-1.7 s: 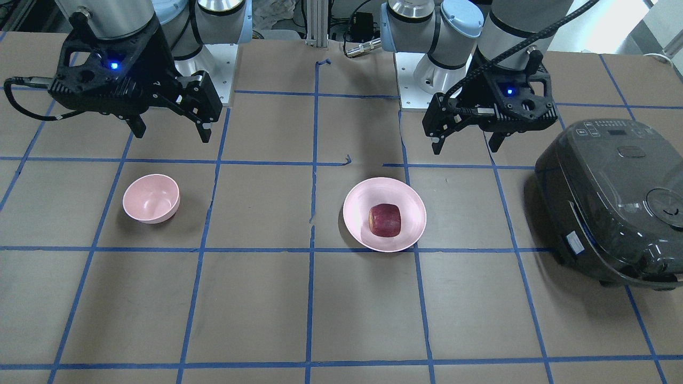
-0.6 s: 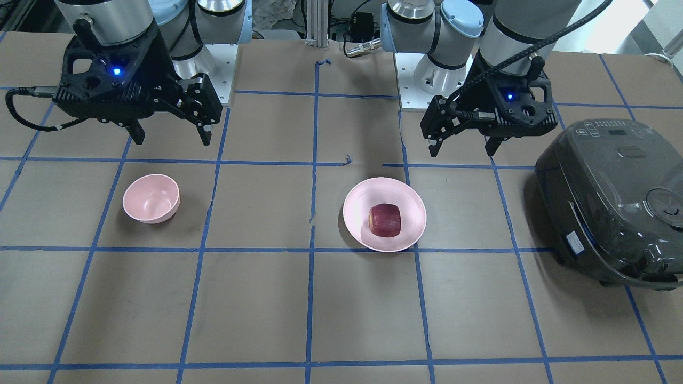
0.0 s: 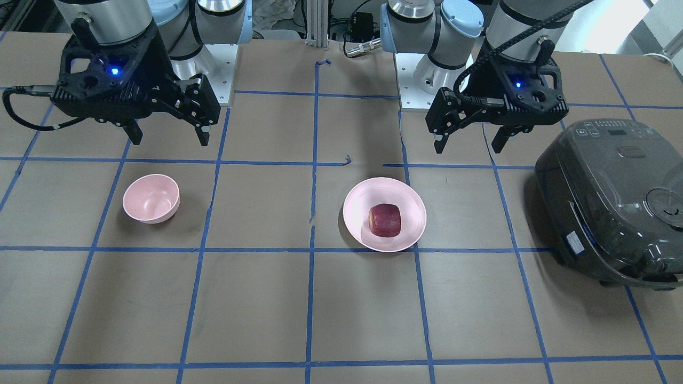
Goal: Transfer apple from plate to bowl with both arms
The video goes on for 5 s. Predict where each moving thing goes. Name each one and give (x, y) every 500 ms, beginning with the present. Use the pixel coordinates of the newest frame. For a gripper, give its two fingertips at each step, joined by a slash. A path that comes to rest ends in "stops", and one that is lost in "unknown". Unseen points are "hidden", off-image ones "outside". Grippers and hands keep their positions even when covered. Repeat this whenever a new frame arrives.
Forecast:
small pink bowl: (152, 198) (152, 198) (152, 198) (152, 198) (152, 198) (152, 198) (152, 198) (152, 198) (153, 198) (157, 198) (186, 205)
robot's left gripper: (493, 151)/(441, 152) (493, 151)/(441, 152) (497, 151)/(444, 152) (494, 151)/(442, 153) (466, 172)/(420, 177) (431, 201)/(391, 206) (408, 210)/(371, 214) (402, 219)/(367, 222) (401, 224)/(374, 225) (404, 226)/(375, 227) (405, 221)/(375, 221)
robot's right gripper: (203, 141)/(142, 140) (203, 141)/(142, 140) (204, 141)/(142, 140) (204, 142)/(143, 141) (199, 144)/(138, 143) (130, 167)/(72, 166) (104, 186)/(55, 186) (146, 196)/(107, 197) (150, 199)/(123, 200) (139, 201)/(136, 202) (159, 210)/(157, 210)

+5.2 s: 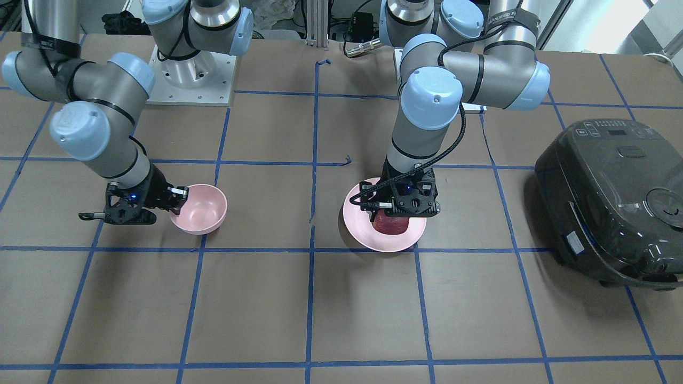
dark red apple: (391, 219) (382, 217) (374, 216) (359, 214) (322, 210) (300, 208) (278, 207) (269, 209) (268, 214) (268, 218) (266, 211)
small pink bowl: (198, 209) (221, 209) (244, 209) (261, 209) (261, 209) (261, 209) (261, 209) (262, 210) (263, 212) (265, 213) (263, 206)
robot's left gripper: (404, 219)/(373, 220) (398, 215)/(368, 216) (386, 212)/(356, 215) (376, 212)/(346, 215) (331, 208)/(302, 211) (288, 200)/(260, 204) (279, 201)/(251, 205) (283, 207)/(255, 212) (286, 204)/(246, 209) (305, 210)/(266, 215) (345, 217)/(306, 222)
robot's right gripper: (180, 211)/(177, 211) (235, 207)/(233, 207) (244, 207)/(236, 206) (238, 200)/(197, 197) (213, 147)/(156, 144) (210, 141)/(152, 137) stops

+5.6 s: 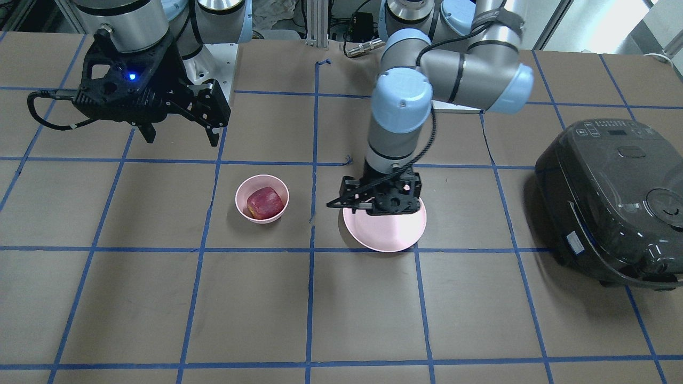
robot's left gripper: (394, 209)/(353, 211) (478, 186)/(432, 187) (496, 144)/(445, 144) (498, 144)/(446, 144) (496, 143)/(443, 142) (494, 144)/(442, 144) stops

